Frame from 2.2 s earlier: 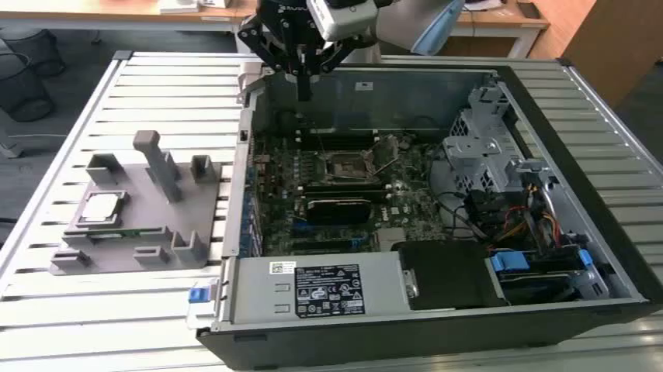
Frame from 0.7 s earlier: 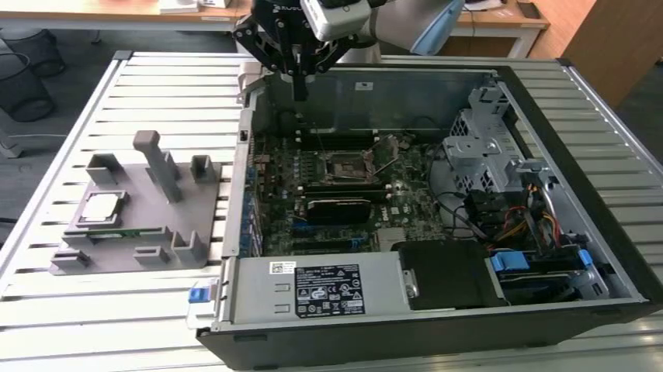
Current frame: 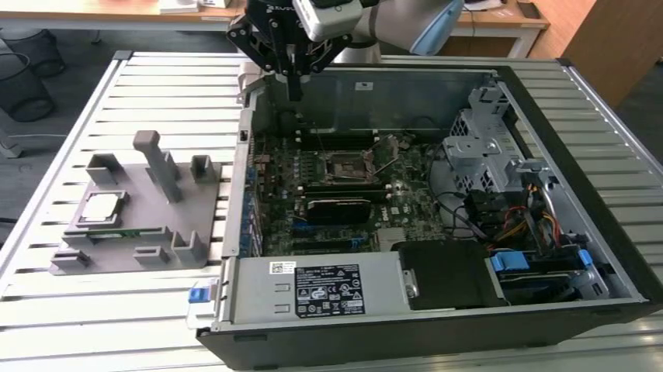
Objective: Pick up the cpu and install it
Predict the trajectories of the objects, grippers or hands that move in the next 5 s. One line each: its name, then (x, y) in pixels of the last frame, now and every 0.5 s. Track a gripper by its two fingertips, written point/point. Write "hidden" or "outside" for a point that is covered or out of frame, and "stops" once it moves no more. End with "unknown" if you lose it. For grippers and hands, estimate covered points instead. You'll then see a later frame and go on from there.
gripper: (297, 103)/(296, 103) (294, 103)/(294, 103) (292, 103)/(291, 103) (290, 103)/(289, 103) (288, 104)/(288, 104) (286, 104)/(286, 104) (285, 104)/(284, 104) (283, 104)/(283, 104) (281, 104)/(281, 104) stops

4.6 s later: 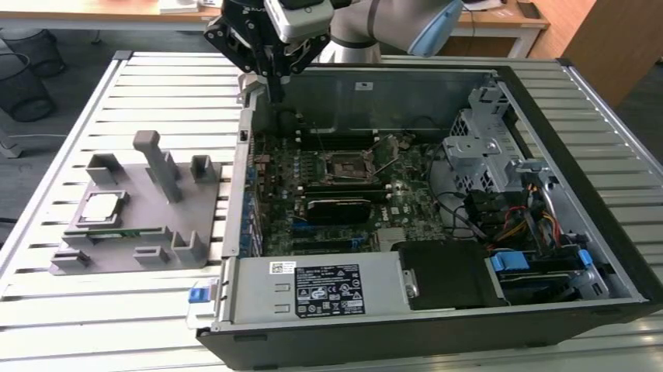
gripper: (279, 104)/(278, 104) (277, 104)/(276, 104) (274, 104)/(274, 104) (272, 104)/(272, 104) (270, 104)/(269, 104) (267, 105)/(267, 105) (264, 105)/(264, 105) (262, 105)/(261, 105) (258, 105)/(258, 105) (255, 105)/(255, 105) (252, 105)/(252, 105)

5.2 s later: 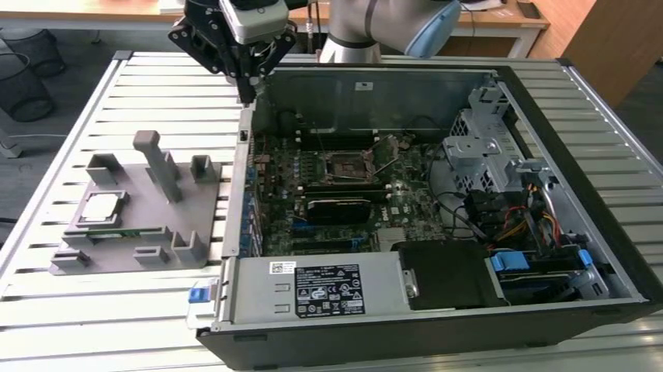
gripper: (251, 105)/(251, 105) (248, 105)/(247, 105) (245, 105)/(244, 105) (242, 105)/(241, 105) (239, 105)/(238, 105) (236, 105)/(235, 105) (232, 106)/(232, 106) (229, 106)/(229, 106) (226, 106)/(226, 106) (223, 106)/(222, 106) (220, 106)/(219, 106)

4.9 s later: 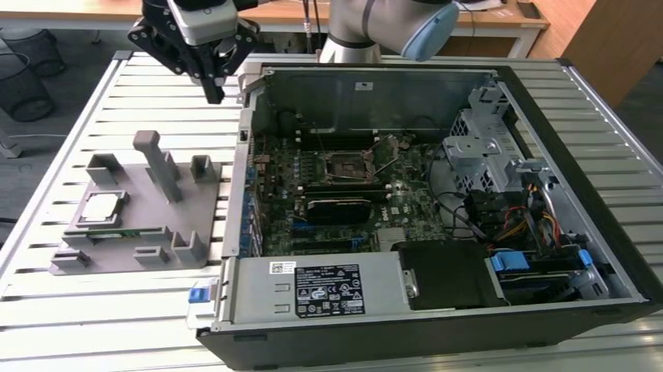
gripper: (220, 106)/(220, 106) (217, 106)/(216, 106) (214, 106)/(213, 106) (210, 106)/(210, 106) (207, 106)/(207, 106) (204, 106)/(204, 106) (201, 107)/(201, 107) (197, 107)/(197, 107) (193, 108)/(192, 108) (187, 108)/(186, 108) (181, 108)/(180, 108)

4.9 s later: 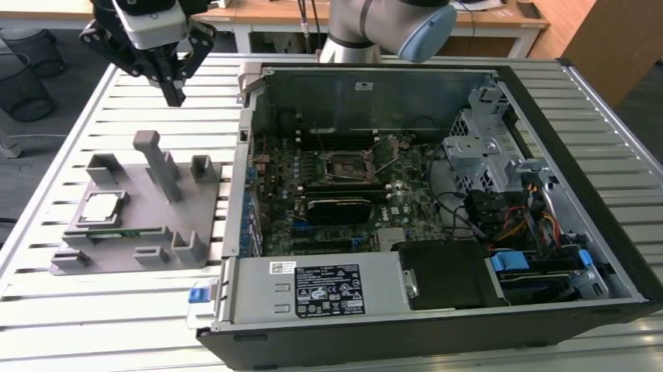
gripper: (182, 108)/(181, 108) (177, 109)/(176, 109) (172, 109)/(172, 109) (168, 109)/(168, 109) (165, 109)/(164, 109) (161, 109)/(161, 109) (156, 109)/(156, 109) (150, 109)/(150, 109) (145, 110)/(145, 110) (140, 110)/(139, 110) (135, 110)/(135, 110)

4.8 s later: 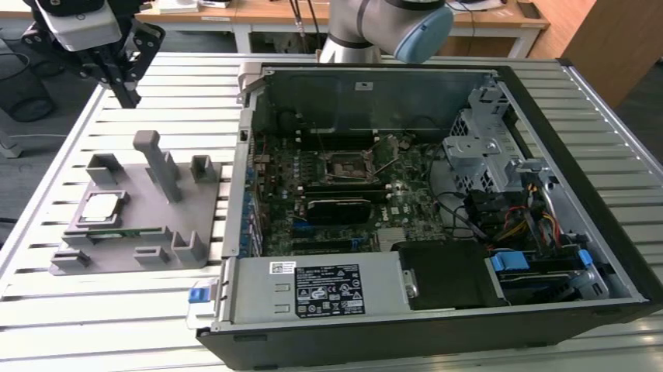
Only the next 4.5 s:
gripper: (137, 110)/(136, 110) (133, 110)/(133, 110) (130, 111)/(130, 111) (127, 111)/(127, 111) (124, 111)/(123, 111) (121, 111)/(120, 111) (117, 112)/(117, 112) (112, 112)/(112, 112) (109, 112)/(108, 112) (106, 112)/(105, 112)

